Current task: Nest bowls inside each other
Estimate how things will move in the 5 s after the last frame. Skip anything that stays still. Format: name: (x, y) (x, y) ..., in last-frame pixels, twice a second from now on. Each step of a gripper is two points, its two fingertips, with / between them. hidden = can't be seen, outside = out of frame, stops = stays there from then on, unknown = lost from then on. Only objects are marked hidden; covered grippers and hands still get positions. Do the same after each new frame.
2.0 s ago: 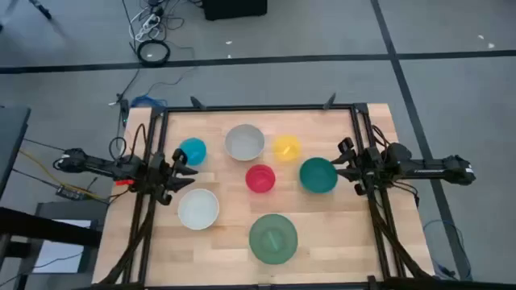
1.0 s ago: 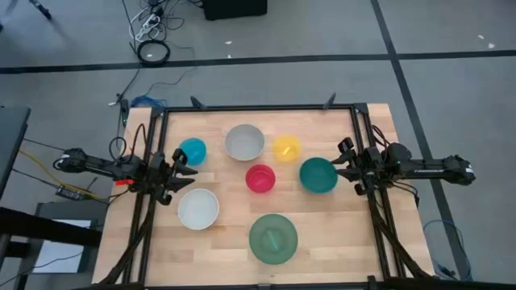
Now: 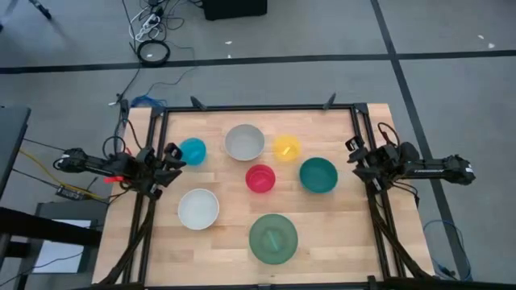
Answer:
gray bowl: (244, 143) (244, 143) (244, 143) (244, 143) (244, 143) (244, 143) (244, 143) (245, 142) (245, 140) (268, 190) (274, 226)
robot's left gripper: (185, 163)/(181, 171) (184, 155)/(181, 162) (192, 151)/(192, 157) (199, 139)/(203, 146) (207, 139)/(212, 145) (206, 139)/(210, 145) (206, 139)/(210, 145) (206, 139)/(211, 145) (206, 139)/(211, 145) (208, 145)/(212, 152) (211, 154)/(214, 161)
robot's right gripper: (353, 170)/(349, 162) (355, 169)/(350, 161) (341, 151)/(338, 144) (290, 132)/(293, 127) (261, 120)/(267, 114) (256, 133)/(263, 127) (255, 135)/(262, 130) (255, 138)/(259, 135) (255, 128)/(255, 127) (276, 163)/(276, 163) (278, 210)/(278, 210)

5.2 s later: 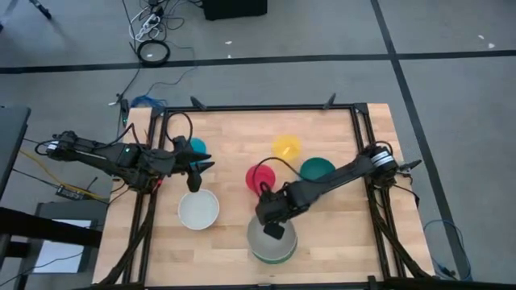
gray bowl: (272, 237) (270, 241) (269, 244) stops
white bowl: (198, 209) (198, 209) (198, 209) (198, 207) (198, 204) (215, 202) (241, 215) (254, 230) (261, 237) (268, 243) (268, 244)
robot's left gripper: (212, 157)/(214, 163) (208, 170)/(211, 176) (191, 186)/(195, 191) (187, 186)/(192, 191) (191, 186)/(196, 191) (205, 189)/(205, 189) (241, 192)/(241, 192) (258, 215)/(258, 215) (259, 225)/(260, 227) (262, 223)/(265, 231) (264, 213)/(266, 223)
robot's right gripper: (275, 215)/(276, 214) (279, 229)/(284, 221) (286, 219)/(292, 211) (282, 209)/(288, 200) (278, 197)/(284, 188) (294, 174)/(300, 166) (324, 163)/(331, 157) (331, 172)/(337, 167) stops

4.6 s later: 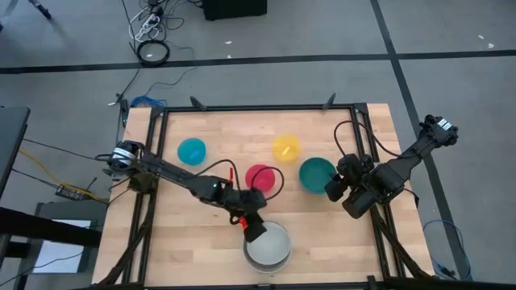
dark teal bowl: (318, 176) (318, 176) (318, 176) (318, 176) (318, 176) (319, 175) (319, 175) (319, 174) (301, 199) (283, 223) (265, 248)
robot's left gripper: (262, 223)/(265, 231) (263, 204)/(265, 215) (255, 168)/(259, 180) (226, 132)/(230, 145) (223, 149)/(226, 162) (216, 186)/(221, 197) (220, 188)/(225, 198) (218, 182)/(224, 191) (218, 165)/(225, 174) (217, 156)/(224, 165) (213, 154)/(220, 163)
robot's right gripper: (329, 174)/(336, 168) (328, 171)/(336, 166) (283, 200)/(286, 192) (268, 223)/(270, 215) (272, 216)/(275, 208) (309, 188)/(315, 182) (301, 187)/(307, 180) (307, 189)/(307, 189) (276, 232)/(276, 232) (275, 253)/(275, 248) (273, 246)/(273, 237)

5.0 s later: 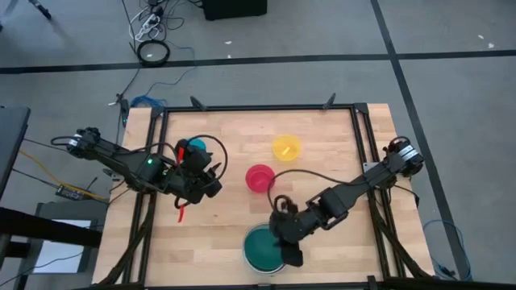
blue bowl: (192, 151) (192, 151) (192, 151) (192, 151) (192, 151) (192, 151) (192, 151) (192, 151) (192, 151) (192, 151) (206, 166)
robot's left gripper: (213, 154)/(220, 163) (212, 154)/(219, 163) (212, 155)/(219, 164) (212, 155)/(219, 165) (211, 157)/(218, 167) (209, 161)/(216, 170) (193, 163)/(198, 172) (188, 165)/(196, 170) (194, 152)/(202, 157) (198, 156)/(205, 162) (210, 157)/(210, 158)
robot's right gripper: (273, 246)/(273, 237) (269, 236)/(270, 228) (258, 222)/(260, 214) (254, 222)/(256, 214) (253, 226)/(254, 218) (258, 222)/(260, 214) (294, 178)/(298, 172) (303, 160)/(306, 154) (297, 157)/(300, 150) (297, 159)/(299, 152) (297, 162)/(299, 155)

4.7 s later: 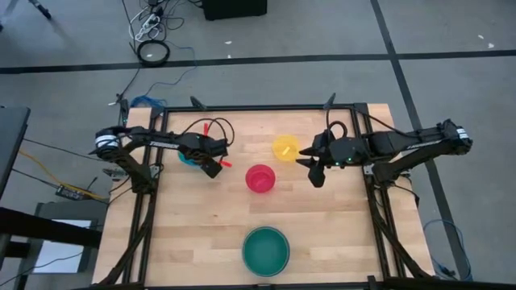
blue bowl: (192, 151) (215, 176) (239, 201) (262, 226) (265, 236) (268, 245) (265, 246) stops
robot's left gripper: (199, 157)/(206, 163) (215, 154)/(215, 154) (233, 219)/(233, 219) (256, 243)/(256, 243) (273, 251)/(273, 252) (274, 255)/(274, 259) (270, 254)/(271, 261) (267, 253)/(269, 259) (265, 252)/(267, 259) (258, 219)/(261, 226) (224, 161)/(228, 168)
robot's right gripper: (297, 161)/(299, 154) (297, 162)/(300, 155) (307, 149)/(309, 142) (306, 150)/(309, 143) (308, 161)/(309, 153) (310, 166)/(311, 158) (310, 165)/(311, 158) (310, 165)/(311, 158) (310, 167)/(312, 160) (301, 169)/(302, 162) (268, 184)/(269, 177)

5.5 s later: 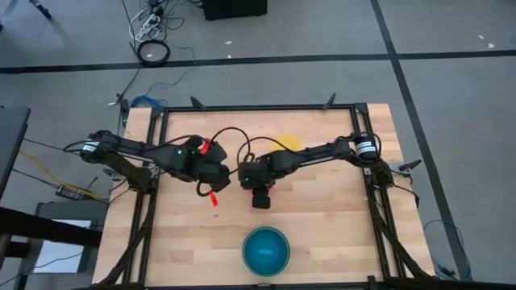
pink-red bowl: (260, 179) (260, 179) (259, 174) (270, 217) (266, 246) (265, 252) stops
robot's left gripper: (215, 155)/(219, 162) (209, 157)/(214, 164) (209, 159)/(215, 165) (211, 156)/(217, 161) (216, 165)/(222, 171) stops
robot's right gripper: (254, 193)/(255, 186) (255, 194)/(255, 188) (255, 190)/(255, 190) (275, 234)/(275, 234) (274, 261)/(273, 256) (274, 240)/(272, 231) (275, 157)/(278, 150) (278, 159)/(281, 153) (279, 155)/(282, 150) (273, 156)/(276, 150) (280, 163)/(282, 158)

